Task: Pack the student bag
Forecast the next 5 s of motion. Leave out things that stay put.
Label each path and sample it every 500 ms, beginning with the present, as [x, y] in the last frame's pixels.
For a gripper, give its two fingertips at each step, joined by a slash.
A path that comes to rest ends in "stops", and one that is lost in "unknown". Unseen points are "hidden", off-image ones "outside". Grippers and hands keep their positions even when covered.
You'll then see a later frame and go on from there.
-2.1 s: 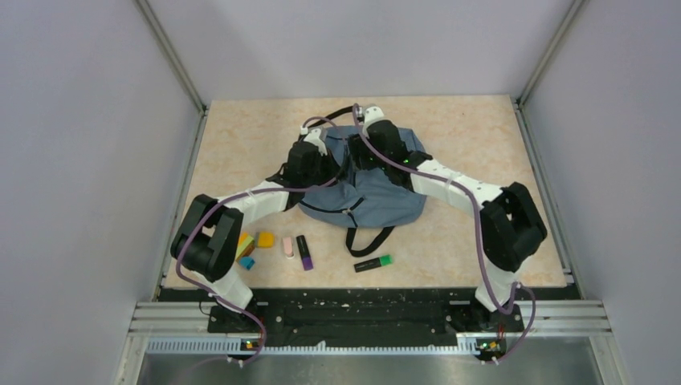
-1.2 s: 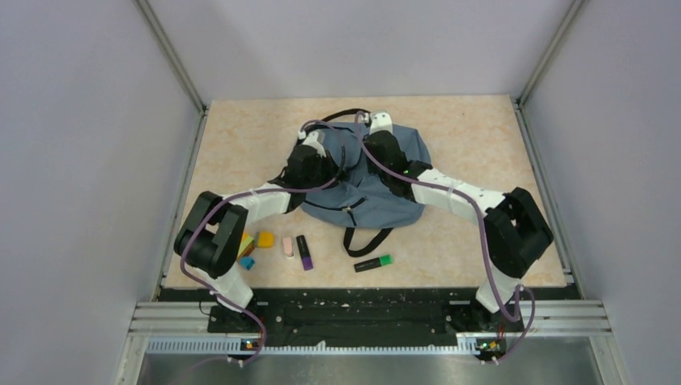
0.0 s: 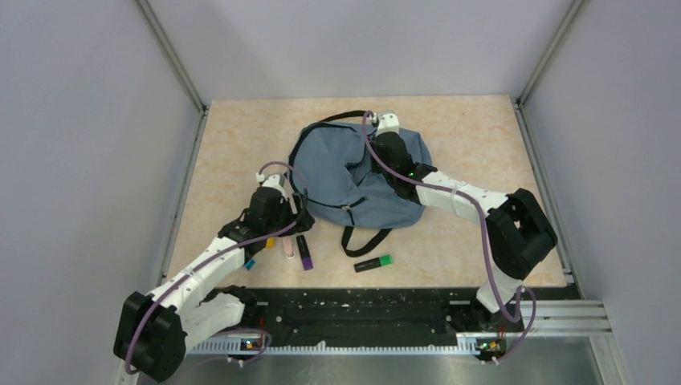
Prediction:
pink eraser: [287, 247] [287, 247] [287, 247] [287, 247] [294, 236] [319, 202] [347, 169] hidden hidden hidden hidden
robot's left gripper: [291, 225]/[313, 220] [277, 244]/[300, 236] [279, 247]/[290, 244] [282, 248]/[291, 245] [286, 240]/[291, 238] [315, 192]/[319, 191] [354, 148]/[357, 147] [356, 156]/[359, 155] [360, 163]/[363, 162] [376, 170]/[379, 169] [361, 169]/[372, 169]

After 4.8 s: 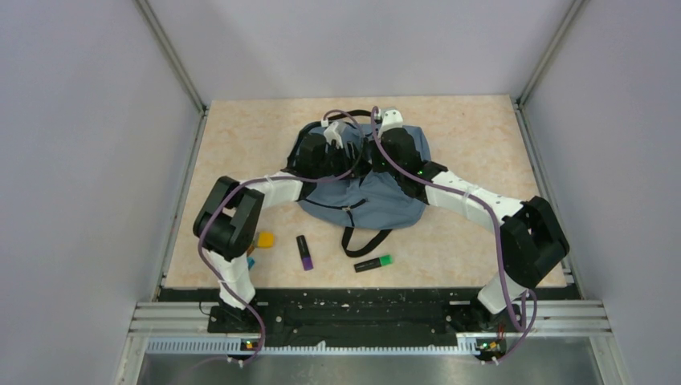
black highlighter with purple cap: [304, 252] [304, 252] [304, 252] [304, 252] [304, 252] [304, 252] [301, 252] [299, 251] [305, 237] [337, 190] [364, 165]
robot's left gripper: [365, 169]/[375, 169] [334, 164]/[350, 167] [293, 220]/[311, 217] [289, 255]/[307, 250] [291, 258]/[309, 254] [298, 256]/[312, 254] [291, 258]/[303, 256] [294, 256]/[303, 255] [299, 246]/[307, 245] [332, 195]/[340, 195] [361, 172]/[368, 173]

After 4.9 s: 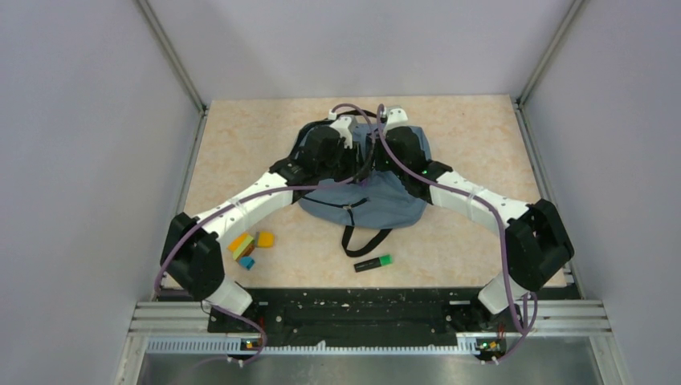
robot's left gripper: [362, 172]/[369, 173] [358, 177]/[364, 177] [361, 167]/[367, 167] [370, 160]/[375, 159] [378, 165]/[384, 164] [364, 166]/[378, 164] [327, 171]/[347, 170] [275, 221]/[300, 212] [258, 240]/[281, 223] [257, 251]/[278, 231] [255, 248]/[277, 229]

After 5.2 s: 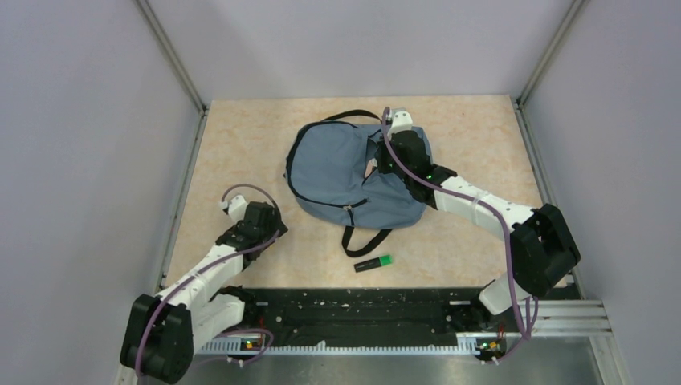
small orange block: hidden [271, 240] hidden hidden hidden hidden hidden [368, 168] hidden hidden hidden
robot's left gripper: [255, 245]/[278, 227] [260, 234]/[283, 220] [259, 244]/[278, 233] [263, 241]/[276, 235] [267, 235]/[280, 230] [301, 206]/[314, 204] [344, 173]/[357, 173] [363, 170]/[374, 171] [368, 168]/[379, 169] [364, 169]/[379, 170] [372, 168]/[381, 169]

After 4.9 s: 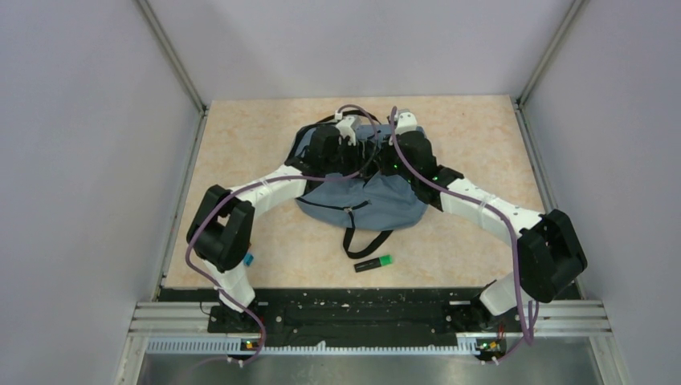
pink eraser: hidden hidden [372, 168] [372, 167] [373, 161] [375, 155] [375, 154] [375, 154] [375, 156] [376, 159] [381, 164]
black highlighter with green cap: [372, 263] [372, 263] [372, 263] [372, 263] [372, 263] [372, 263] [372, 263] [372, 263] [368, 258] [372, 230] [365, 182]
robot's left gripper: [370, 168]/[379, 169] [374, 170]/[382, 172] [343, 170]/[359, 176] [356, 241]/[366, 254] [360, 254]/[370, 267] [369, 254]/[378, 268] [362, 258]/[371, 272] [366, 253]/[375, 268] [368, 254]/[371, 260] [370, 229]/[376, 234] [366, 172]/[372, 175]
robot's right gripper: [376, 156]/[376, 156] [376, 156]/[376, 156] [376, 156]/[376, 156] [377, 156]/[377, 156] [378, 141]/[378, 141] [381, 135]/[381, 135] [379, 136]/[379, 136] [379, 136]/[379, 136] [380, 139]/[380, 139] [384, 146]/[384, 146] [390, 154]/[390, 154]

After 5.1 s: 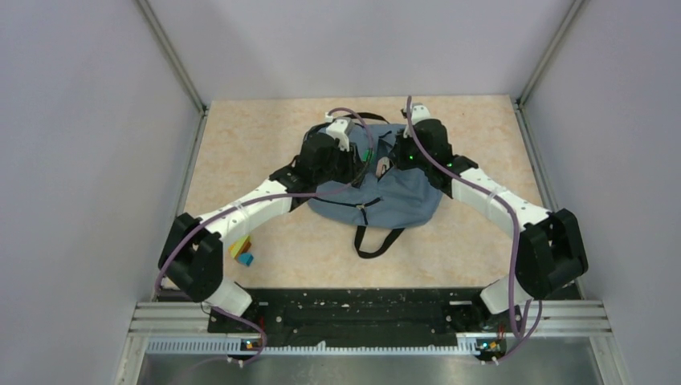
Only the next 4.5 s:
black highlighter with green cap: [363, 168] [371, 165] [378, 163] [381, 162] [384, 159] [385, 161] hidden hidden hidden hidden
robot's left gripper: [361, 168]/[367, 169] [373, 160]/[379, 161] [374, 163]/[380, 164] [382, 165]/[388, 165] [391, 164]/[396, 163] [375, 167]/[391, 166] [357, 164]/[377, 165] [357, 164]/[377, 165] [362, 156]/[374, 156] [369, 154]/[369, 154]
robot's right gripper: [390, 154]/[390, 154] [390, 156]/[390, 156] [391, 155]/[391, 155] [391, 155]/[391, 155] [390, 154]/[390, 154] [391, 154]/[391, 154] [384, 162]/[384, 162] [383, 165]/[383, 165] stops

